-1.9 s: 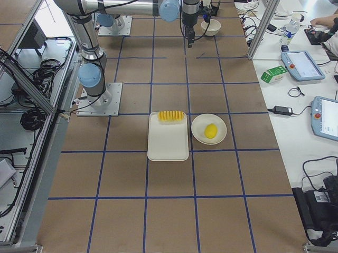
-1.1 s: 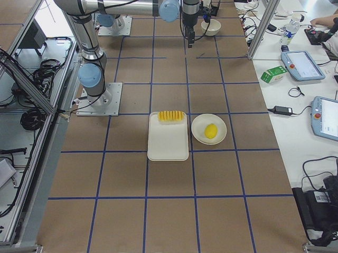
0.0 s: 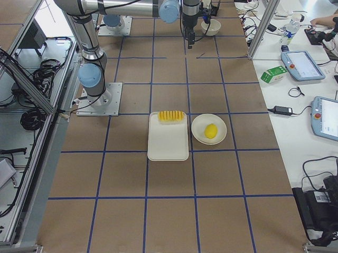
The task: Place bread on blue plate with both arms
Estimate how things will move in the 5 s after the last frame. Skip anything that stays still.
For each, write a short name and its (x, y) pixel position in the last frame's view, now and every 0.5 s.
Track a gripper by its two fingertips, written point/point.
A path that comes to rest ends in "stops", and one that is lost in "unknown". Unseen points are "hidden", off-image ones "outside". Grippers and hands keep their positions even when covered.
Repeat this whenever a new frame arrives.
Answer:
robot's right gripper: (187, 38)/(190, 48) (186, 40)/(190, 50) (186, 55)/(189, 66) (183, 69)/(186, 81) (181, 76)/(185, 88) (178, 83)/(182, 95) (175, 88)/(178, 100) (174, 92)/(177, 104) (174, 98)/(177, 111) (174, 100)/(176, 112) (174, 102)/(177, 114)

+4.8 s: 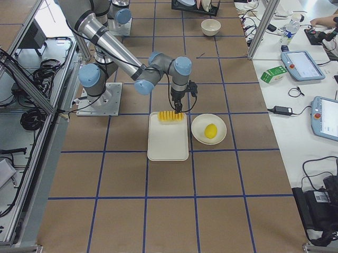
ridged yellow bread: (171, 115) (171, 115) (171, 115) (171, 115) (171, 115) (171, 116) (174, 112) (183, 95) (186, 75) (190, 55) (190, 51)
blue plate: (187, 1) (188, 13) (189, 28) (189, 44) (187, 50) (187, 53) stops
robot's left gripper: outside (184, 0)/(184, 0) (188, 21)/(188, 21) (188, 35)/(188, 35) (187, 41)/(187, 41) (189, 41)/(189, 41) (193, 27)/(194, 31) (190, 9)/(191, 15) outside/(182, 1) outside outside
robot's right gripper: (174, 101)/(177, 113) (173, 104)/(176, 117) (172, 107)/(175, 119) (172, 107)/(174, 120) (171, 108)/(173, 121) (171, 110)/(173, 122) (174, 113)/(174, 117) (185, 90)/(186, 92) (187, 61)/(188, 62) (191, 49)/(191, 50) (189, 49)/(189, 50)

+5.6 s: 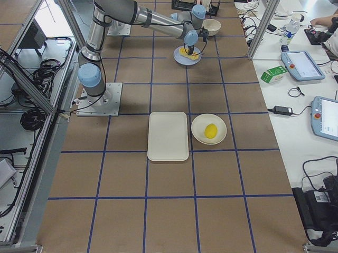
robot's right gripper: (189, 46)/(189, 54) (195, 45)/(195, 54) (193, 43)/(195, 53) (191, 40)/(192, 51) (190, 39)/(192, 50) (191, 39)/(192, 50) (191, 39)/(193, 49) (191, 39)/(192, 50) stops

